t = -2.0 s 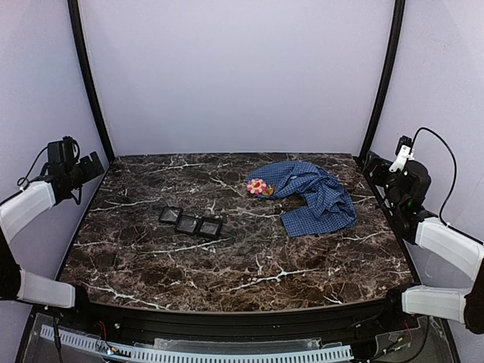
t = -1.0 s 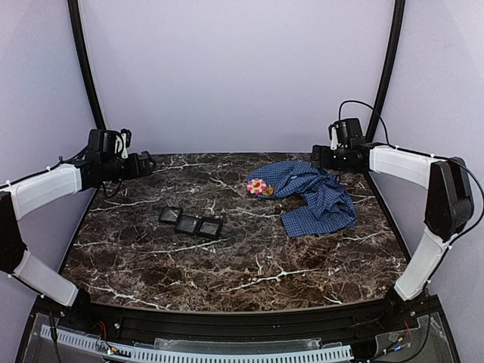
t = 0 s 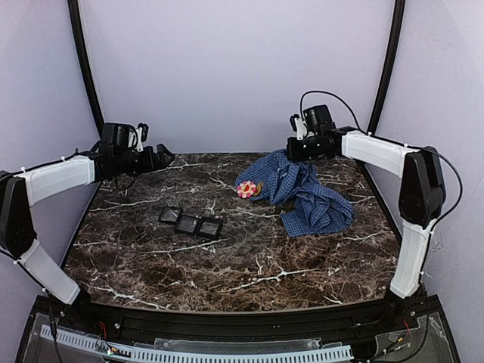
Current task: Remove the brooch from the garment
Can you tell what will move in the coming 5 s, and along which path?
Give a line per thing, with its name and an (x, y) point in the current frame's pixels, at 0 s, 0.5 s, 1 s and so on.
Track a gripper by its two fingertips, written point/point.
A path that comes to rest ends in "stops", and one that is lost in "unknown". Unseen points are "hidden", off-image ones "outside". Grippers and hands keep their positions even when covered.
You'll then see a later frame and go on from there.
blue checked shirt: (301, 194) (265, 173) (272, 202) (272, 203) (273, 202) (274, 202) (264, 205) (259, 210) (258, 211) (254, 213) (251, 215)
pink flower brooch: (247, 189) (235, 178) (246, 216) (247, 216) (247, 216) (247, 212) (246, 198) (242, 205) (241, 206) (237, 207) (233, 208)
small gold brooch: (258, 188) (241, 158) (260, 200) (260, 201) hidden hidden (258, 198) (254, 203) (253, 203) (251, 198) (248, 194)
round white brooch: hidden hidden (256, 207) (256, 207) (257, 207) (259, 206) hidden hidden hidden hidden (247, 198)
left gripper: (174, 156)/(173, 160) (191, 148)/(191, 151) (197, 153)/(197, 156) (220, 184)/(220, 187) (233, 199)/(232, 203) (238, 195)/(237, 199) (238, 172)/(237, 176) (234, 177)/(233, 180) (232, 179)/(231, 182) (221, 184)/(221, 187) (211, 189)/(211, 193)
right gripper: (287, 150)/(287, 154) (269, 99)/(269, 102) (285, 159)/(285, 164) (292, 149)/(290, 163) (295, 160)/(296, 176) (288, 181)/(296, 199) (276, 196)/(285, 211) (273, 203)/(262, 214) (268, 202)/(256, 215) (261, 198)/(255, 207) (255, 195)/(253, 200)

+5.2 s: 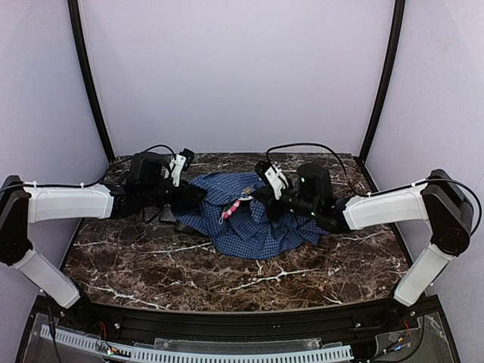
pink flower brooch: (231, 209) (233, 215) (235, 221) (234, 222) (231, 220) (228, 218) (225, 216) (222, 222) (223, 231) (225, 239) (227, 247)
small gold brooch: (247, 191) (245, 195) (244, 198) (241, 200) (239, 200) (237, 200) (234, 199) (229, 204) (232, 214) (238, 224) (245, 234)
round white brooch: (247, 198) hidden hidden hidden hidden hidden hidden hidden hidden hidden (245, 244)
left gripper: (206, 191)/(206, 195) (223, 201)/(222, 206) (240, 210)/(238, 218) (246, 210)/(244, 217) (243, 202)/(241, 208) (240, 195)/(239, 199) (237, 191)/(235, 194) (232, 197)/(230, 201) (231, 200)/(230, 204) (233, 203)/(231, 206) (234, 205)/(232, 209)
right gripper: (252, 193)/(253, 197) (251, 195)/(252, 199) (249, 198)/(251, 202) (249, 203)/(250, 207) (248, 211)/(249, 215) (247, 219)/(249, 223) (245, 213)/(247, 218) (250, 188)/(252, 191) (252, 189)/(254, 193) (253, 201)/(255, 204) (254, 212)/(256, 216)

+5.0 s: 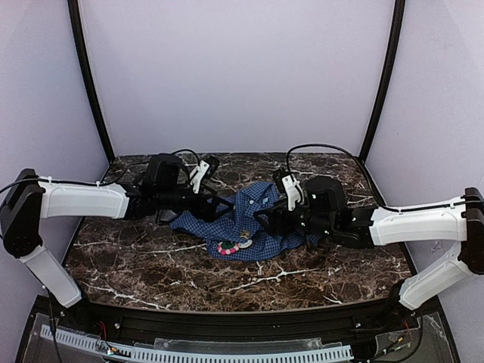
pink flower brooch: (228, 247) (228, 248) (228, 248) (229, 251) (232, 251) (239, 248) (242, 245) (243, 245) (244, 246) (248, 243) (255, 236)
small gold brooch: (245, 235) (245, 235) (244, 236) (244, 238) (244, 240) (247, 237) (250, 234) (252, 232) (254, 229) (257, 222) (259, 211)
round white brooch: (245, 244) (245, 244) (245, 244) (244, 245) (244, 247) hidden hidden hidden hidden (259, 233) (266, 223)
left gripper: (234, 205)/(232, 209) (232, 224)/(237, 237) (240, 235)/(238, 242) (240, 237)/(237, 243) (241, 236)/(237, 244) (246, 231)/(242, 238) (248, 227)/(245, 233) (250, 227)/(246, 233) (251, 228)/(247, 234) (251, 219)/(250, 231) (251, 202)/(258, 221)
right gripper: (254, 213)/(256, 217) (261, 229)/(263, 233) (262, 230)/(263, 234) (257, 234)/(258, 238) (251, 237)/(253, 241) (251, 235)/(253, 239) (252, 232)/(253, 236) (253, 231)/(254, 236) (255, 230)/(257, 236) (258, 225)/(261, 232) (263, 215)/(265, 222)

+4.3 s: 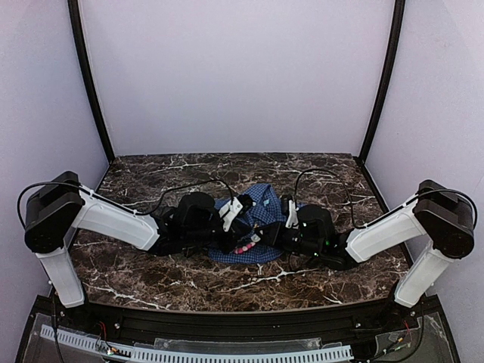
pink flower brooch: (244, 247) (252, 239) (259, 232) (252, 240) (250, 245) (252, 244) (252, 244) (253, 244) (252, 243) (249, 247) (246, 252)
small gold brooch: (256, 227) (258, 216) (261, 206) (255, 211) (254, 217) (256, 216) (256, 215) (255, 215) (250, 219) (247, 226) (244, 231)
round white brooch: (256, 237) (263, 227) (269, 217) (264, 222) (263, 227) (266, 224) (266, 223) (268, 219) (263, 214) (257, 217) (253, 222)
left gripper: (251, 228)/(247, 235) (251, 210)/(254, 226) (251, 192)/(262, 216) (251, 202)/(257, 219) (254, 219)/(254, 223) (256, 218)/(254, 222) (255, 218)/(254, 222) (254, 218)/(253, 222) (245, 208)/(250, 226) (244, 204)/(247, 223) (246, 213)/(247, 224)
right gripper: (256, 230)/(259, 237) (261, 220)/(263, 227) (265, 210)/(268, 216) (260, 214)/(261, 219) (260, 220)/(261, 226) (270, 220)/(267, 228) (270, 221)/(268, 227) (269, 219)/(268, 223) (266, 216)/(266, 219) (261, 218)/(261, 221) (258, 222)/(258, 225)

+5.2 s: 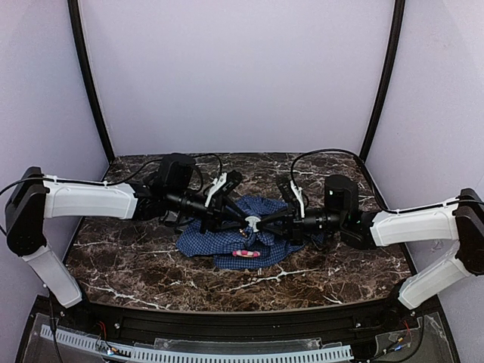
left gripper: (247, 218)/(247, 225) (248, 221)/(247, 225) (249, 220)/(248, 224) (249, 220)/(249, 223) (247, 219)/(246, 223) (244, 219)/(243, 222) (244, 220)/(243, 224) (245, 221)/(244, 224) (245, 220)/(244, 224) (244, 220)/(244, 225) (238, 211)/(243, 233)
right gripper: (257, 223)/(257, 226) (259, 220)/(256, 228) (260, 218)/(254, 228) (259, 218)/(253, 227) (253, 221)/(250, 225) (249, 219)/(246, 224) (249, 219)/(246, 225) (253, 219)/(250, 226) (257, 220)/(256, 227) (253, 221)/(253, 224) (251, 223)/(251, 226)

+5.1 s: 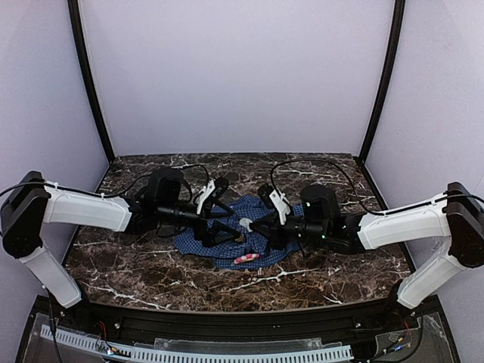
pink flower brooch: (247, 258) (247, 260) (247, 264) (247, 268) stops
small gold brooch: (240, 238) (247, 240) (250, 243) (247, 248) stops
round white brooch: (246, 225) hidden hidden hidden (260, 210) (248, 227) (244, 233) stops
left gripper: (233, 212)/(240, 236) (227, 221)/(237, 241) (222, 226)/(234, 243) (222, 218)/(232, 237) (226, 206)/(233, 227) (236, 222)/(236, 233) (238, 231)/(237, 235) stops
right gripper: (250, 224)/(250, 227) (256, 235)/(257, 238) (264, 242)/(265, 246) (271, 232)/(272, 236) (264, 210)/(264, 213) (254, 226)/(254, 229) (249, 231)/(249, 234) (249, 231)/(249, 234) (252, 227)/(251, 238) (252, 225)/(248, 241) (247, 225)/(243, 240)

